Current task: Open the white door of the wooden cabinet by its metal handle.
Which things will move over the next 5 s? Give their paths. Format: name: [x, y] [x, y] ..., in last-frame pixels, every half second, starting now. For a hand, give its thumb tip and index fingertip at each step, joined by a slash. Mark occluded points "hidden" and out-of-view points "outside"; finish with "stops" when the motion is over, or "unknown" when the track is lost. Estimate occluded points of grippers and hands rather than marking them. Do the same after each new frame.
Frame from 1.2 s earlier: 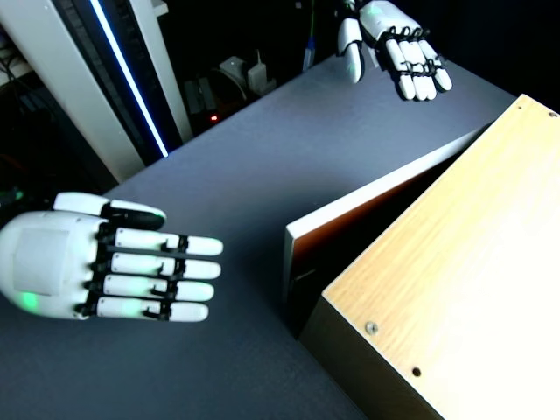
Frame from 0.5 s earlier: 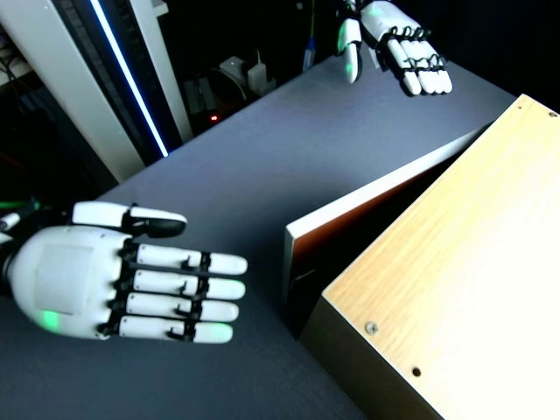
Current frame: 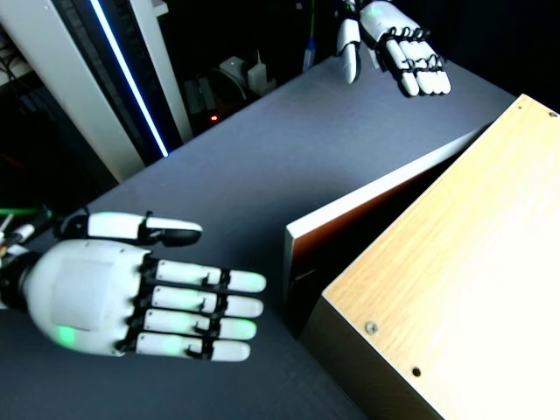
white cabinet door with brown inner face: [374, 230] [374, 230] [374, 230] [368, 214] [360, 195] [357, 183] [359, 166] [367, 154] [377, 143] [387, 133] [388, 131]
left robot hand: [200, 232]/[263, 283] [217, 232]/[283, 285] [227, 227]/[297, 278] [226, 207]/[298, 246] [224, 184]/[295, 208] [211, 144]/[284, 162] [214, 128]/[285, 134] [231, 108]/[296, 105] [250, 85]/[310, 74] [269, 62]/[324, 44] [242, 98]/[300, 94]

